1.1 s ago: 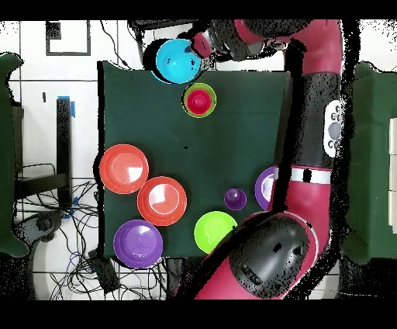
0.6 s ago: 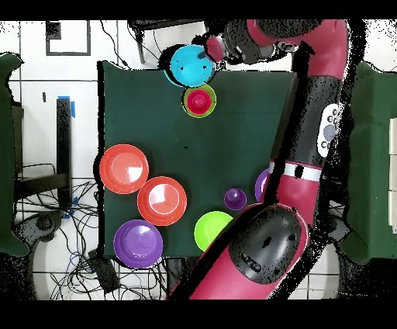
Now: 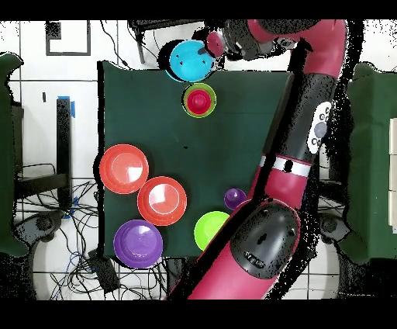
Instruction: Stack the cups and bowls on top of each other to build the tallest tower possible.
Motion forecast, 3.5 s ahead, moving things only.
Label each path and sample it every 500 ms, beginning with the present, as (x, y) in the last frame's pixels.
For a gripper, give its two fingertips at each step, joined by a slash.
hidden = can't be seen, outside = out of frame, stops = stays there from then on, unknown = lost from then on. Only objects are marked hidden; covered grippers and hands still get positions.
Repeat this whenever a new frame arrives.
blue bowl: (191, 61) (182, 56) (180, 53) (180, 52) (179, 50) (179, 50) (181, 48) (185, 45)
gripper: (202, 49)/(202, 49) (192, 45)/(192, 45) (189, 41)/(189, 41) (190, 40)/(190, 40) (190, 38)/(190, 38) (188, 37)/(188, 37) (189, 34)/(189, 34) (193, 31)/(193, 31)

